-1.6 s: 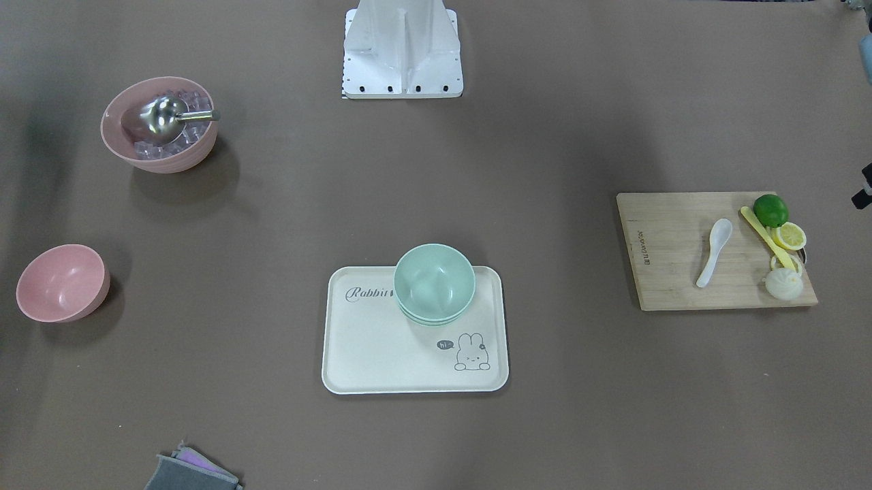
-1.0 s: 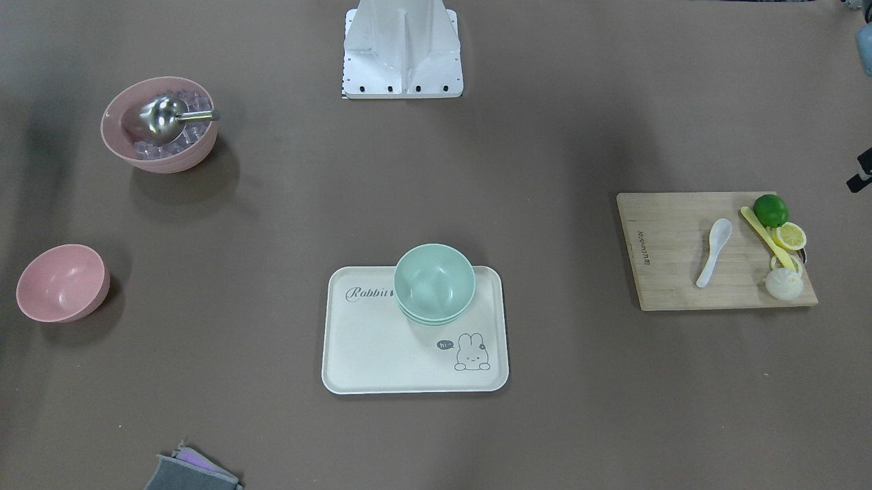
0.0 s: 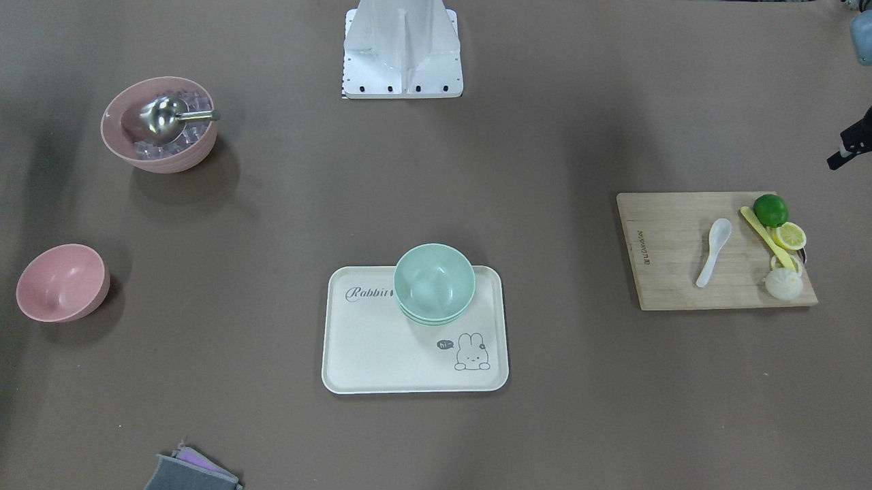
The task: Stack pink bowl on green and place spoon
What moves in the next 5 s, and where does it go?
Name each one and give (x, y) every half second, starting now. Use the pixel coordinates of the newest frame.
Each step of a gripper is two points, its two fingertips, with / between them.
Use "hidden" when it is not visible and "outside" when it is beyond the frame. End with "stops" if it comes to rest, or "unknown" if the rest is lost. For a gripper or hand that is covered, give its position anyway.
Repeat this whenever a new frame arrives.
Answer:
small pink bowl: (63, 283) (63, 283) (63, 283) (71, 285) (102, 292) (174, 283) (328, 241) (396, 233) (424, 240) (432, 248) (433, 260)
robot's left gripper: outside/(832, 167) outside/(829, 167) outside/(827, 168) (870, 183)/(825, 169) (851, 191)/(805, 175) (805, 217)/(754, 199) (775, 229)/(727, 212) (768, 237)/(721, 219) (755, 239)/(708, 221) (743, 247)/(699, 229) (733, 262)/(692, 245)
robot's right gripper: outside (17, 263)/outside (47, 280)/outside (42, 289)/(21, 294) (46, 297)/(44, 298) (134, 295)/(131, 296) (307, 238)/(304, 238) (387, 230)/(385, 230) (396, 236)/(393, 236) (397, 245)/(395, 245) (403, 248)/(389, 246)

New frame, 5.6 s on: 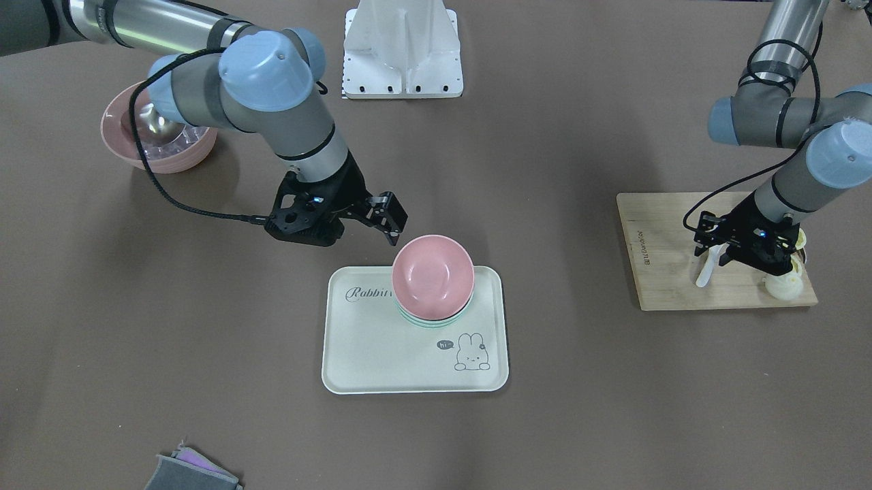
white spoon: (714, 250) (703, 254) (617, 265) (522, 277) (489, 290) (456, 302) (440, 308) stops
robot's left gripper: (724, 262)/(694, 250) (706, 260)/(698, 257) (651, 268)/(648, 266) (523, 285)/(519, 284) (451, 303)/(447, 302) (464, 293)/(435, 288) (625, 273)/(571, 263) (828, 225)/(769, 209) outside/(826, 172) outside/(833, 171) outside/(834, 175)
robot's right gripper: (392, 242)/(342, 236) (334, 246)/(282, 241) (245, 251)/(193, 248) (139, 254)/(85, 255) (114, 254)/(61, 255) (109, 254)/(56, 255) (81, 255)/(25, 258) outside outside outside outside

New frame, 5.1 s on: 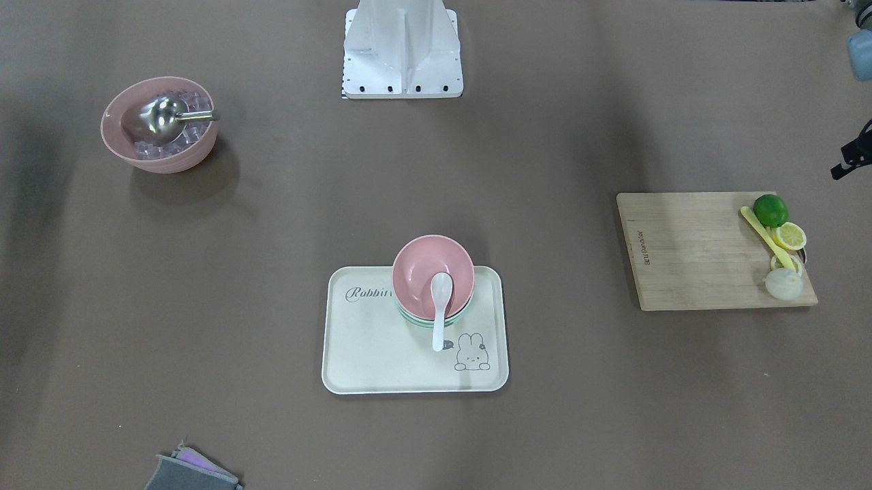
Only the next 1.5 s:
robot's left gripper: outside/(836, 176) outside/(843, 177) outside/(850, 168) outside/(856, 157)

